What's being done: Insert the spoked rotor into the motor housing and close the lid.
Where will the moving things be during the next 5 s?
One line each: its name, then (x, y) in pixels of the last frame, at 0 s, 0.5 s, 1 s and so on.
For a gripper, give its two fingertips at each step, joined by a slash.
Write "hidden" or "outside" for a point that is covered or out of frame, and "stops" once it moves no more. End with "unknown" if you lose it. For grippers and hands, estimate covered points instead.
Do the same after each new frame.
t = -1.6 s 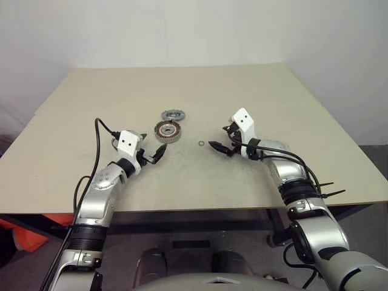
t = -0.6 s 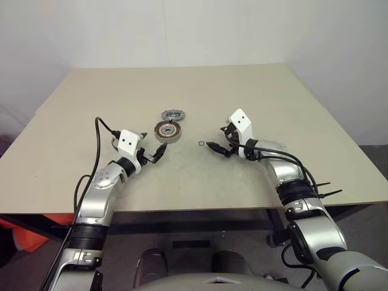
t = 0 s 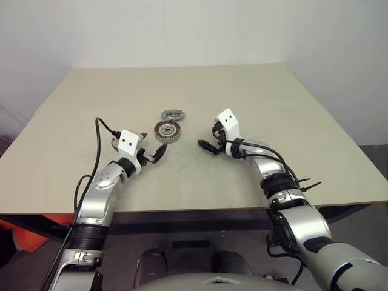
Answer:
motor housing with copper coils: (167, 132) (168, 132) (168, 132) (168, 132) (167, 132) (166, 132) (165, 132) (166, 131) (168, 131) (172, 131) (176, 130)
gray metal lid: (173, 115) (174, 115) (174, 115) (174, 115) (173, 115) (172, 115) (170, 115) (171, 115) (174, 115) (178, 115) (182, 115)
spoked rotor: (125, 139) (125, 139) (126, 139) (126, 139) (125, 140) (124, 140) (122, 141) (123, 140) (126, 139) (130, 138) (134, 138)
left gripper: (147, 133)/(167, 143) (147, 134)/(167, 143) (146, 134)/(166, 144) (146, 134)/(166, 143) (147, 134)/(167, 143) (146, 134)/(167, 143) (143, 137)/(163, 146) (134, 139)/(155, 147) (139, 133)/(156, 143) (154, 130)/(164, 141) (169, 127)/(171, 140)
right gripper: (198, 141)/(213, 129) (198, 142)/(209, 133) (199, 143)/(206, 137) (212, 141)/(217, 136) (236, 137)/(241, 131) (223, 142)/(232, 131) (182, 147)/(188, 133) (170, 144)/(174, 130) (185, 131)/(189, 120) (211, 130)/(219, 118) (237, 129)/(249, 116)

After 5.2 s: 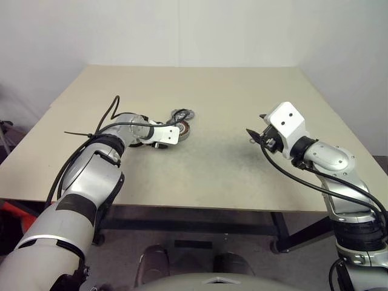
motor housing with copper coils: (176, 130) (173, 128) (194, 129) (222, 135) (233, 152) (225, 159) (222, 162) (220, 162) (218, 162) stops
gray metal lid: (182, 115) (175, 114) (190, 119) (215, 126) (226, 142) (233, 143) (238, 146) (238, 147) (235, 146) (233, 145) (232, 145)
left gripper: (171, 127)/(172, 139) (176, 126)/(176, 132) (195, 129)/(194, 134) (221, 134)/(218, 139) (229, 153)/(225, 156) (220, 152)/(215, 159) (215, 134)/(214, 142) (177, 119)/(181, 124) (155, 120)/(160, 124) (159, 126)/(165, 128) (162, 130)/(168, 133)
right gripper: (246, 129)/(259, 115) (249, 127)/(263, 114) (251, 128)/(265, 115) (253, 129)/(267, 116) (266, 132)/(282, 121) (263, 129)/(279, 118) (256, 128)/(271, 116) (247, 129)/(260, 118) (245, 132)/(257, 121) (246, 135)/(258, 126) (244, 136)/(256, 129)

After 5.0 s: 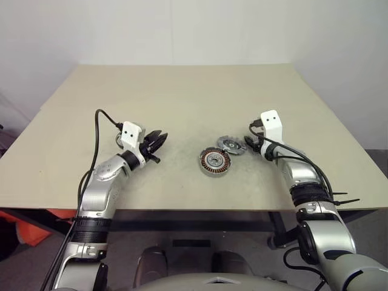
right gripper: (244, 136)/(256, 129) (245, 137)/(255, 132) (249, 136)/(253, 134) (251, 141)/(255, 139) (250, 136)/(259, 133) (247, 135)/(258, 132) (244, 135)/(255, 133) (244, 136)/(254, 134) (247, 137)/(252, 136) (240, 130)/(245, 129) (223, 146)/(226, 143)

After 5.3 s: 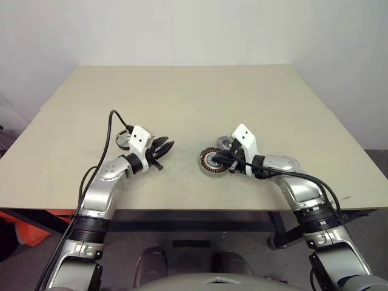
left gripper: (169, 137)/(175, 141) (167, 137)/(173, 141) (167, 138)/(172, 142) (166, 139)/(172, 143) (164, 141)/(170, 145) (159, 138)/(166, 141) (129, 134)/(133, 134) (123, 129)/(124, 134) (113, 131)/(115, 134) (133, 132)/(137, 135) (145, 130)/(148, 134)
right gripper: (212, 159)/(214, 156) (210, 159)/(212, 156) (208, 162)/(213, 156) (206, 150)/(210, 147) (211, 152)/(214, 149) (208, 143)/(211, 141) (215, 129)/(218, 128) (220, 129)/(223, 127) stops

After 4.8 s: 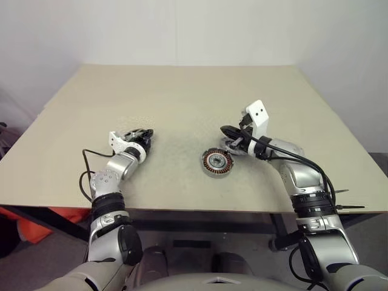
gray metal lid: (234, 146) (232, 145) (227, 144) (227, 144) (226, 144) (227, 144) (232, 146) stops
spoked rotor: (133, 138) (130, 139) (121, 139) (120, 139) (119, 139) (126, 137) (179, 119) (208, 135) (224, 148) (221, 153) (219, 157)
left gripper: (150, 129)/(152, 132) (137, 133)/(140, 138) (127, 137)/(130, 141) (121, 136)/(123, 140) (114, 137)/(116, 141) (118, 136)/(119, 141) (170, 118)/(172, 123) (198, 133)/(200, 138) (215, 143)/(216, 148) (213, 149)/(214, 153) (209, 150)/(209, 154)
right gripper: (220, 128)/(222, 126) (221, 128)/(223, 126) (221, 130)/(224, 128) (221, 130)/(223, 128) (220, 130)/(222, 128) (224, 130)/(226, 129) (243, 142)/(245, 140) (249, 154)/(251, 152) (252, 158)/(254, 156) (253, 156)/(255, 154) (248, 153)/(250, 151)

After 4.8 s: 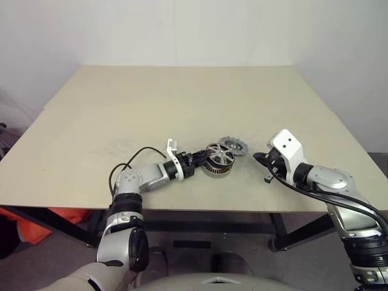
left gripper: (213, 151)/(213, 156) (204, 148)/(205, 152) (195, 145)/(196, 148) (186, 142)/(187, 145) (181, 144)/(182, 146) (178, 146)/(179, 148) (180, 146)/(184, 151) (186, 149)/(196, 159) (188, 150)/(197, 162) stops
right gripper: (253, 155)/(255, 153) (243, 150)/(245, 148) (232, 145)/(235, 143) (222, 138)/(225, 136) (216, 139)/(218, 137) (210, 144)/(212, 142) (214, 148)/(217, 146) (232, 153)/(235, 146) (227, 155)/(228, 149) (224, 156)/(224, 151) (226, 159)/(225, 153)

